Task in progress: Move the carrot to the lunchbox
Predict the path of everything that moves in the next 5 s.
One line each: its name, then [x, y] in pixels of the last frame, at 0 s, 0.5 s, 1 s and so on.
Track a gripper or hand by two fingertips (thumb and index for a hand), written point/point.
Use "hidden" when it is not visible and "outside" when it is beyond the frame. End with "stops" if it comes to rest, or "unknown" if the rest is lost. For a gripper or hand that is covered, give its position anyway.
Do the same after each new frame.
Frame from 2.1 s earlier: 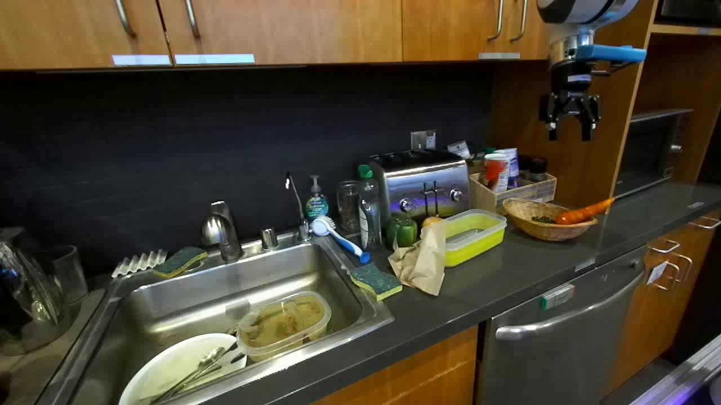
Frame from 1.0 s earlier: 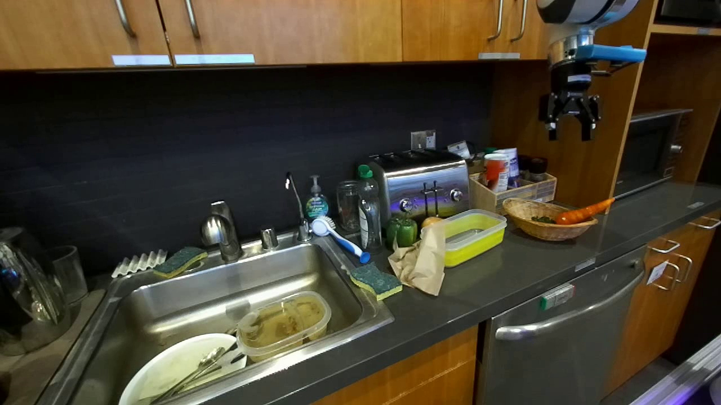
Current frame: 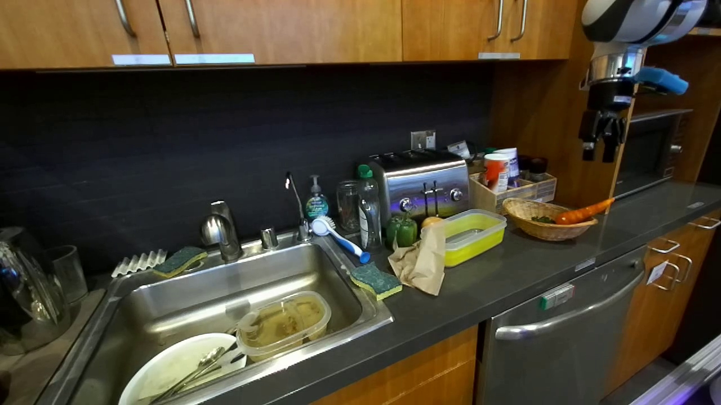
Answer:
gripper: [607, 163]/[589, 161] [598, 172]/[592, 173] [581, 175]/[580, 178] [580, 175]/[580, 178] [580, 175]/[581, 178] [580, 175]/[581, 178] [580, 175]/[581, 178] [580, 175]/[581, 178] [580, 175]/[581, 178] [580, 175]/[581, 178] [576, 183]/[578, 187]

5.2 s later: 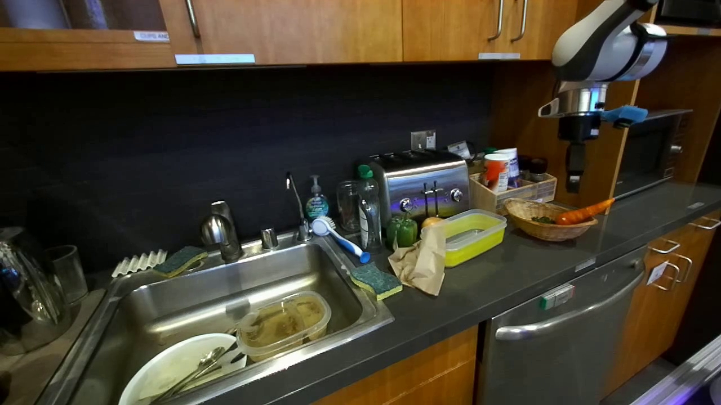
wooden cabinet door: [284, 32] [284, 31] [289, 29] [308, 26] stops
small yellow packet: hidden hidden hidden hidden [197, 15] [196, 15] [192, 15] [172, 17] [180, 84] [221, 207] [257, 314]
gripper: [570, 188]/[573, 192] [588, 198]/[598, 204] [606, 198]/[626, 202] [609, 198]/[637, 198] [605, 204]/[634, 202] [593, 213]/[621, 210] [584, 207]/[611, 204] [584, 200]/[609, 199] [586, 206]/[611, 205] [587, 212]/[611, 212] [593, 219]/[606, 219]

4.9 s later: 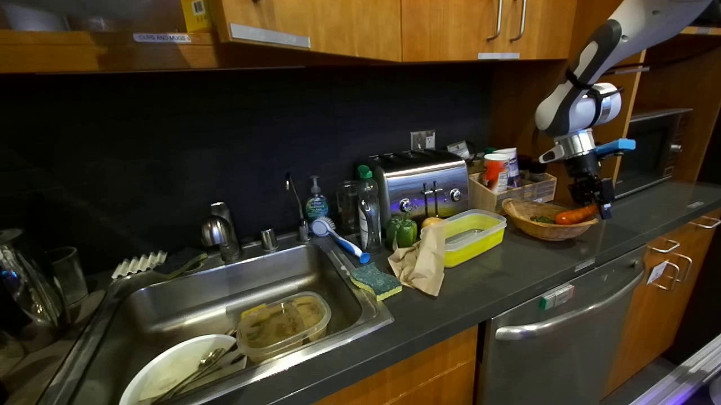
orange carrot with green leaves: [572, 216] [573, 216] [571, 212] [564, 204] [550, 190] [530, 190] [512, 197] [501, 203] [495, 204] [492, 199] [483, 202]
wooden cabinet door: [313, 26] [313, 26] [310, 26] [311, 26] [319, 25] [321, 25] [318, 25] [305, 26] [292, 29] [284, 32] [284, 32]
small yellow packet: [257, 314] [257, 316] [257, 316] [257, 316] [256, 317] [222, 290] [113, 187] [20, 89] hidden hidden hidden
dark water bottle: hidden hidden hidden hidden hidden hidden hidden hidden [52, 40] [72, 75] hidden
human hand: outside outside outside outside [187, 306]/[200, 301] [205, 297]/[214, 290] [108, 187]/[128, 185] [34, 104]/[70, 106] outside [173, 15]/[201, 23] outside
gripper: [592, 219]/[607, 219] [595, 219]/[601, 220] [593, 216]/[599, 216] [587, 205]/[593, 205] [574, 187]/[580, 187] [553, 189]/[559, 190] [531, 193]/[539, 193] [521, 198]/[529, 198] [512, 200]/[521, 199] [512, 195]/[520, 195] [502, 200]/[509, 201]

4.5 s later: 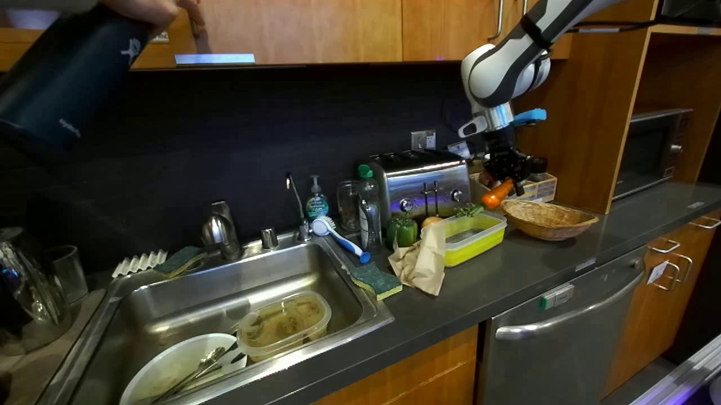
orange carrot with green leaves: [492, 199] [482, 203] [462, 207] [462, 213] [463, 219] [466, 220] [468, 220] [465, 220] [462, 218] stops
gripper: [512, 195]/[520, 195] [500, 201]/[507, 202] [479, 207]/[487, 208] [471, 219]/[479, 221] [475, 223]/[484, 224] [480, 222]/[488, 223] [481, 222]/[489, 223] [478, 223]/[486, 224] [474, 221]/[482, 222] stops

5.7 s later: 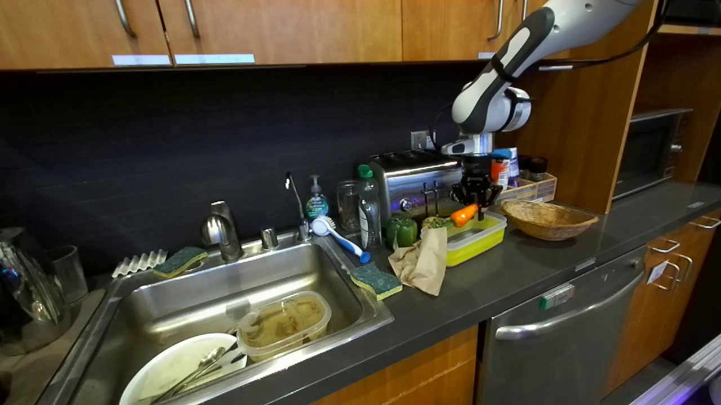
orange carrot with green leaves: [460, 217] [460, 217] [460, 217] [460, 217] [460, 217] [460, 217] [460, 217] [461, 220] [464, 228] [467, 234] [471, 235]
gripper: [472, 219]/[480, 220] [472, 219]/[480, 220] [472, 219]/[480, 220] [472, 219]/[480, 220] [472, 219]/[480, 220] [472, 219]/[480, 220] [472, 219]/[480, 220] [472, 219]/[480, 220] [467, 218]/[485, 220] [463, 215]/[494, 219] [467, 220]/[499, 224]

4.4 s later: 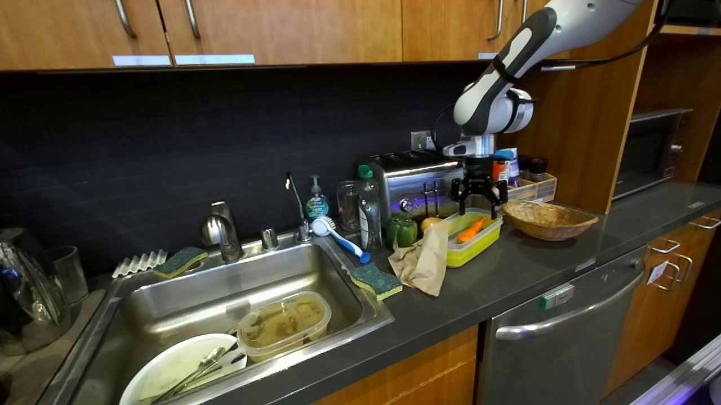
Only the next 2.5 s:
gripper: [463, 215]/[492, 219] [467, 219]/[498, 223] [468, 221]/[499, 226] [465, 209]/[496, 214] [479, 208]/[512, 213] [494, 210]/[527, 216]

